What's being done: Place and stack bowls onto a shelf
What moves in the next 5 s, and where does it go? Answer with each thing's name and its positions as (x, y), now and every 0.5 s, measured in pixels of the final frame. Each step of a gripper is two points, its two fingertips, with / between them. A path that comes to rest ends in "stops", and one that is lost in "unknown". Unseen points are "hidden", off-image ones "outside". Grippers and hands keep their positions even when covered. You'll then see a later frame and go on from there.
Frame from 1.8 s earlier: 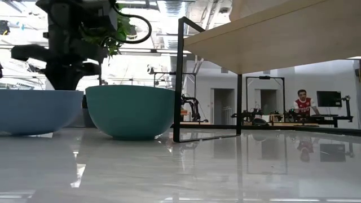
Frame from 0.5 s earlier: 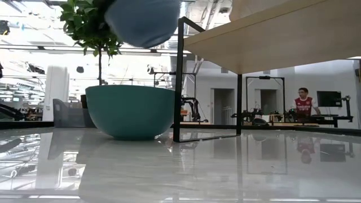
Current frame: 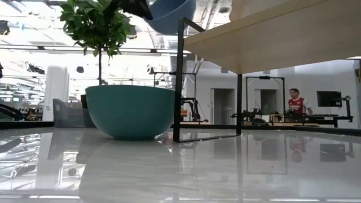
blue bowl: (169, 12) (182, 5) (192, 7) (194, 8) (199, 8) (204, 8) hidden hidden hidden hidden hidden
robot's left gripper: (152, 20)/(152, 20) (164, 9)/(164, 9) (172, 13)/(172, 13) (174, 14)/(174, 14) (180, 11)/(180, 11) (183, 8)/(192, 3) outside outside (172, 4)/outside (171, 9)/outside (170, 11)/(180, 1)
robot's right gripper: outside outside outside (206, 7)/(216, 7) (217, 8)/(217, 8) (219, 8)/(220, 8) (252, 8)/(253, 8) outside outside outside outside

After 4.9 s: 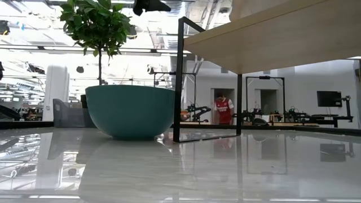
teal bowl: (132, 111) (132, 111) (132, 111) (132, 111) (132, 111) (132, 111) (132, 111) (132, 111) (129, 109) (126, 106) (134, 96)
robot's left gripper: (170, 10)/outside (171, 16)/(180, 6) (170, 24)/(177, 14) (169, 25)/(176, 15) (169, 26)/(176, 15) (157, 53)/(161, 45) (158, 76)/(156, 62) (149, 91)/(145, 80) (142, 103)/(139, 97) (131, 106)/(131, 105) (135, 94)/(135, 94)

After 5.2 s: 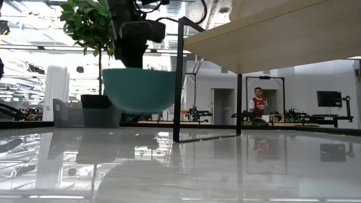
teal bowl: (141, 90) (159, 60) (180, 29) (201, 3) (213, 2) (218, 2) (222, 1) hidden hidden hidden hidden
robot's left gripper: (140, 81)/(140, 81) (150, 53)/(150, 53) (167, 20)/(167, 20) outside outside outside outside outside outside outside outside
robot's right gripper: outside outside outside outside outside outside outside (238, 2)/(239, 2) outside outside outside

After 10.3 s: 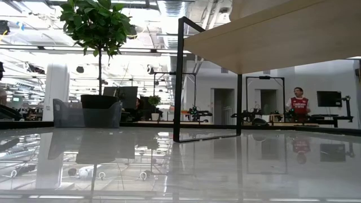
robot's left gripper: outside outside outside outside outside outside outside outside (100, 9)/outside (108, 39)/(95, 21) (97, 0)/outside
robot's right gripper: outside outside outside outside outside outside outside (328, 13)/(305, 27) (298, 50)/(283, 59) (292, 57)/(279, 65) (291, 57)/(279, 66)

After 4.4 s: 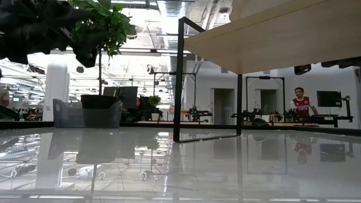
robot's left gripper: (107, 33)/(92, 14) (103, 12)/outside (99, 38)/(90, 22) (99, 62)/(94, 48) (99, 64)/(95, 51) stops
robot's right gripper: (292, 57)/(280, 65) (292, 57)/(279, 66) (291, 58)/(279, 66) (289, 63)/(277, 71) stops

